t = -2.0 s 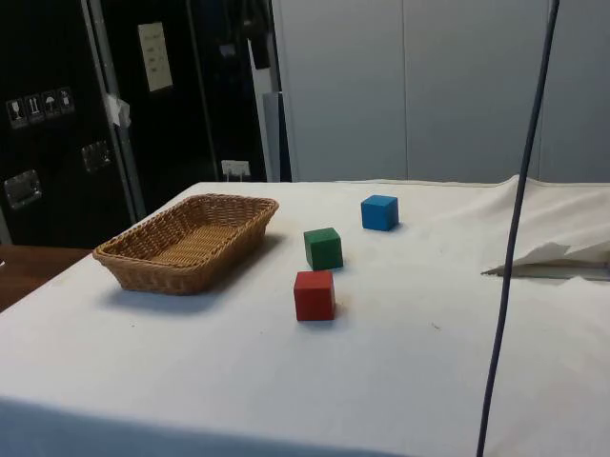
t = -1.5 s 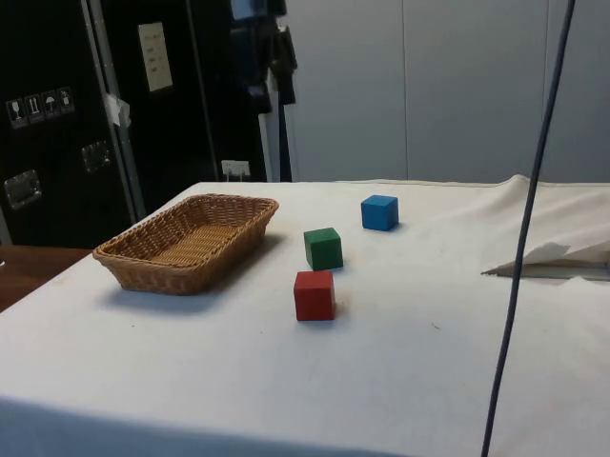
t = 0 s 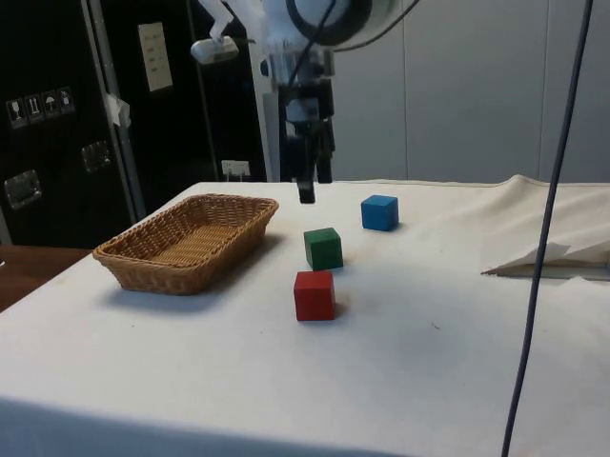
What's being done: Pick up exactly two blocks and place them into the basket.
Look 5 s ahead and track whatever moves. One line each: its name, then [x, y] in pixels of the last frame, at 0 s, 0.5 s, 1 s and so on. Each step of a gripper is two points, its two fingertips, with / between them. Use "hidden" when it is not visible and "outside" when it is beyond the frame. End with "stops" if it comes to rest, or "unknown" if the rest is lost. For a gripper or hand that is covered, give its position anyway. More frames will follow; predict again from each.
green block: [323, 249] [323, 249] [323, 249] [323, 249] [323, 249] [322, 249] [320, 249] [314, 237] [307, 211] [297, 186] [280, 172]
black two-finger gripper: [307, 201]/[325, 181] [312, 219]/[329, 197] [316, 237]/[333, 212] [320, 252]/[336, 225] [317, 255]/[333, 228] [315, 253]/[331, 229] [315, 249]/[328, 233] [314, 235]/[323, 222] [310, 209]/[317, 196] [300, 182]/[307, 170] [281, 166]/[290, 155]

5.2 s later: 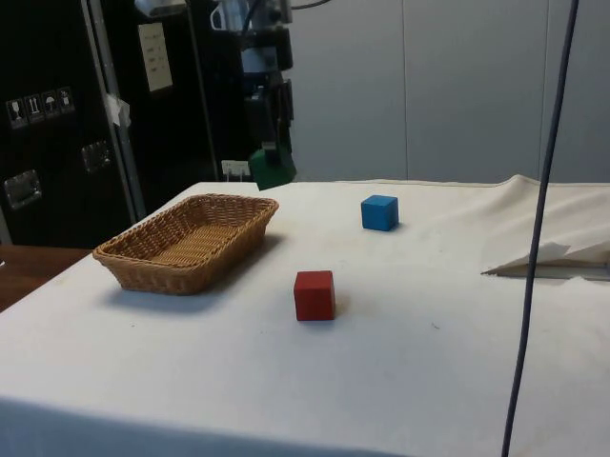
green block: [272, 169] [243, 179] [214, 193] [184, 207] [175, 224] [176, 237] [177, 247] stops
black two-finger gripper: [273, 162]/[282, 151] [243, 175]/[254, 163] [212, 190]/[225, 177] [181, 205]/[195, 191] [170, 223]/[187, 209] [170, 237]/[188, 223] [168, 246]/[189, 227] [163, 234]/[193, 209] [168, 205]/[201, 183] [182, 179]/[218, 161] [208, 165]/[242, 150]

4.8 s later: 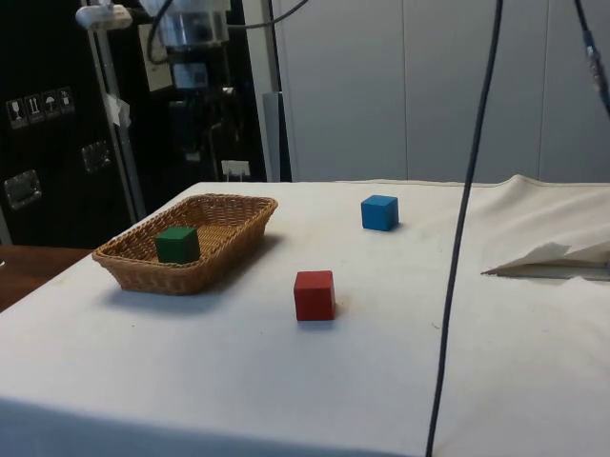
black two-finger gripper: [194, 169]/[231, 153] [228, 159]/[259, 146] [254, 154]/[279, 139] [283, 160]/[305, 141] [314, 168]/[332, 147] [340, 177]/[355, 155] [365, 193]/[379, 171] [374, 204]/[388, 180] [373, 211]/[388, 187] [371, 217]/[386, 194] [368, 229]/[381, 208]

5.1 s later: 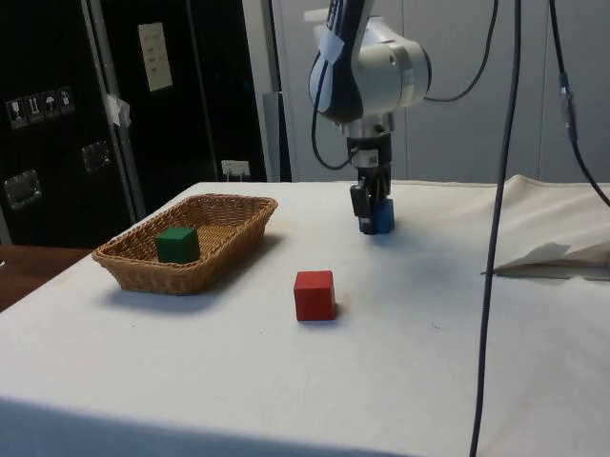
blue block: [376, 216] [374, 211] [358, 189] [337, 167] [311, 146] [282, 135] [254, 136] [230, 153] [212, 190] [212, 218] [216, 229]
black two-finger gripper: [367, 231]/[380, 211] [364, 227]/[377, 208] [348, 203]/[363, 185] [328, 182]/[344, 164] [302, 161]/[319, 143] [272, 149]/[290, 133] [243, 151]/[263, 135] [218, 168]/[239, 151] [199, 205]/[221, 187] [198, 236]/[220, 215] [201, 247]/[225, 222]

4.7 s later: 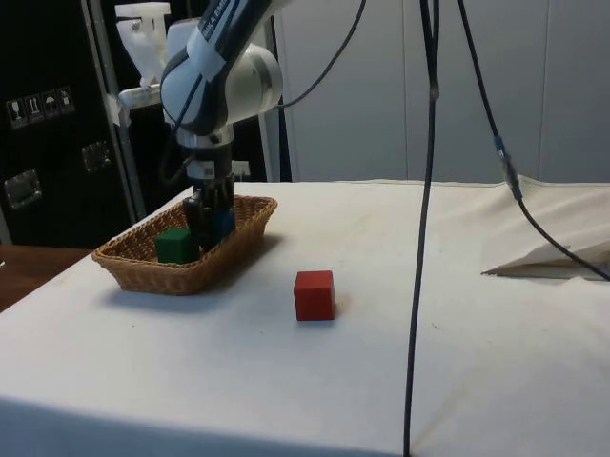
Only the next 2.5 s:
black two-finger gripper: [202, 248]/[224, 225] [200, 247]/[225, 220] [202, 230]/[228, 205] [209, 205]/[234, 185] [231, 189]/[253, 170] [248, 176]/[269, 158]

